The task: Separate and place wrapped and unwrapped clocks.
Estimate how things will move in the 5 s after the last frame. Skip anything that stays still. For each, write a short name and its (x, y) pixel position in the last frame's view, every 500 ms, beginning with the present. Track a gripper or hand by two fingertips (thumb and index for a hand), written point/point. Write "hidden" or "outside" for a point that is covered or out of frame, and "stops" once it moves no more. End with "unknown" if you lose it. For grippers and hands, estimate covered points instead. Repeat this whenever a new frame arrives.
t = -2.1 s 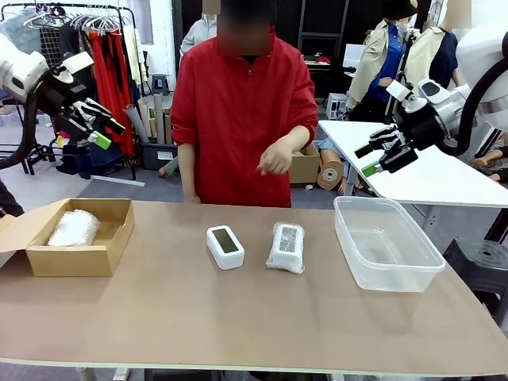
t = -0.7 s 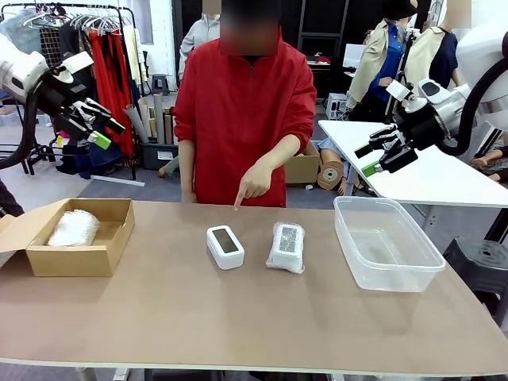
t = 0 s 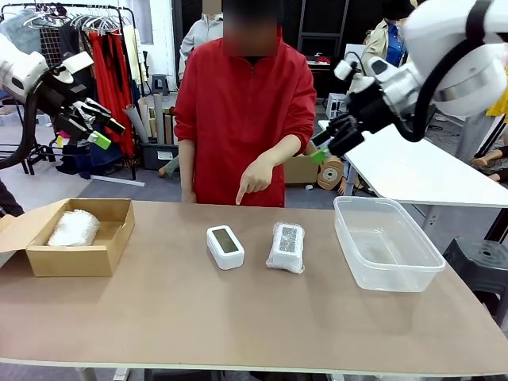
hand on the right: (245, 189)/(237, 204) (245, 189)/(238, 205) (246, 190)/(239, 207) (246, 190)/(239, 207) (246, 190)/(240, 207) (247, 190)/(240, 207) (247, 190)/(241, 207) (248, 190)/(241, 207) (250, 187)/(244, 203) (252, 183)/(247, 198) (269, 199)/(269, 212)
robot's right gripper: (315, 144)/(314, 159) (290, 151)/(275, 163) (281, 163)/(261, 175) (277, 164)/(258, 176) (269, 170)/(247, 178) (242, 184)/(213, 191) (243, 212)/(213, 219) (239, 228)/(209, 233) (240, 228)/(210, 234) (239, 237)/(210, 243) (241, 243)/(211, 249)

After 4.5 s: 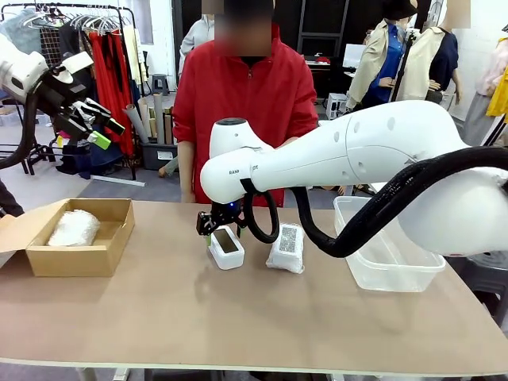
white unwrapped digital clock: (225, 247) (227, 247) (227, 244) (226, 224) (225, 202) (226, 166) (227, 130) (228, 131) (228, 131) (228, 131) (240, 125)
hand on the left: (195, 212)/(191, 222) (195, 212)/(191, 223) (194, 213)/(190, 223) (194, 213)/(190, 224) (195, 213)/(191, 223) (202, 211)/(198, 222) (210, 210)/(206, 220) (217, 208)/(213, 218) stops
hand on the right: (252, 183)/(247, 198) (269, 199)/(269, 212) (283, 213)/(287, 223) (283, 214)/(287, 224) (284, 215)/(288, 225) (291, 215)/(295, 225) (298, 214)/(302, 225) (302, 214)/(306, 224) stops
robot's right gripper: (239, 237)/(210, 243) (241, 243)/(211, 249) (240, 246)/(215, 253) (238, 232)/(215, 237) (237, 198)/(210, 203) (240, 155)/(210, 158) (241, 132)/(210, 134) (242, 132)/(211, 134) (242, 132)/(211, 134) (242, 132)/(211, 134) (257, 126)/(226, 127)

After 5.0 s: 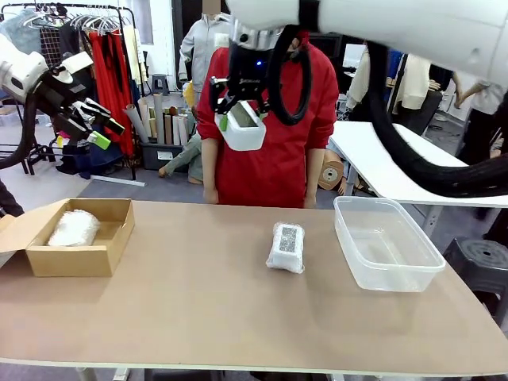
white unwrapped digital clock: (240, 125) (292, 130) (338, 136) (338, 140) (339, 144) (342, 153) (358, 185) (373, 217) (374, 220) (375, 223) (377, 227)
robot's right gripper: (257, 126)/(226, 127) (314, 126)/(282, 125) (353, 138)/(321, 135) (360, 144)/(328, 141) (360, 145)/(328, 142) (351, 156)/(320, 152) (363, 195)/(335, 193) (385, 217)/(358, 215) (394, 220)/(368, 217) (393, 222)/(366, 220) (385, 227)/(361, 225)

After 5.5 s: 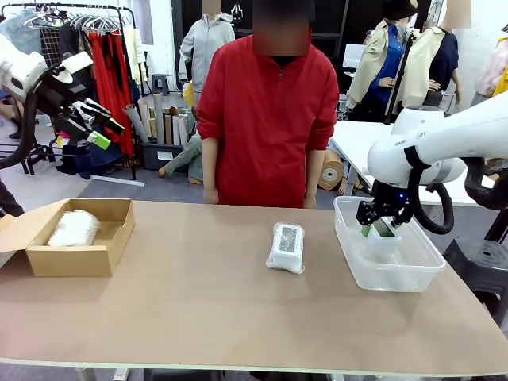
white unwrapped digital clock: (380, 234) (383, 245) (384, 253) stops
robot's right gripper: (391, 232)/(366, 233) (395, 245)/(371, 245) (395, 252)/(371, 252) (400, 250)/(369, 249) (401, 248)/(371, 247) (402, 246)/(371, 245) (402, 246)/(371, 245) (402, 246)/(371, 245) (402, 246)/(371, 245) (399, 229)/(370, 229) (394, 199)/(367, 198)

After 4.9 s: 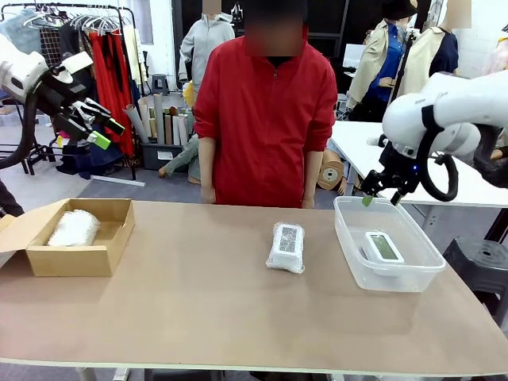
hand on the left: (215, 206)/(211, 217) (209, 207)/(205, 217) (204, 208)/(200, 218) (198, 210)/(194, 221) stops
hand on the right: (302, 217)/(306, 227) (297, 216)/(301, 226) (292, 217)/(296, 227) (286, 218)/(290, 228) (283, 219)/(287, 229) (283, 219)/(287, 229) (284, 216)/(289, 227) (288, 198)/(292, 210) (294, 171)/(295, 183) (285, 181)/(290, 198) (277, 193)/(285, 212)
robot's right gripper: (394, 204)/(367, 204) (390, 176)/(365, 175) (378, 159)/(365, 159) (367, 147)/(369, 155) (368, 147)/(376, 163) (364, 145)/(371, 160) stops

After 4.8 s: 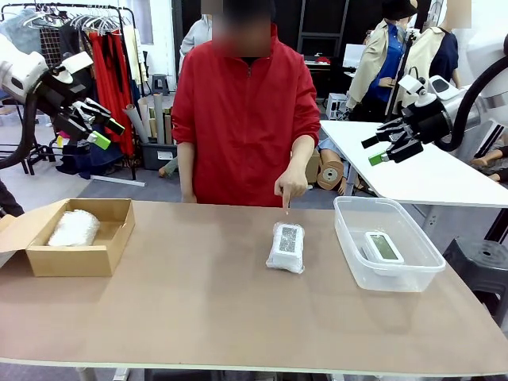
robot's left gripper: (108, 145)/(122, 131) (108, 145)/(122, 131) (108, 145)/(122, 131) (108, 145)/(122, 131) (108, 145)/(122, 131) (108, 145)/(122, 131) (113, 151)/(124, 141) (151, 170)/(151, 162) (163, 180)/(164, 170) (164, 180)/(165, 171) (176, 185)/(172, 175)

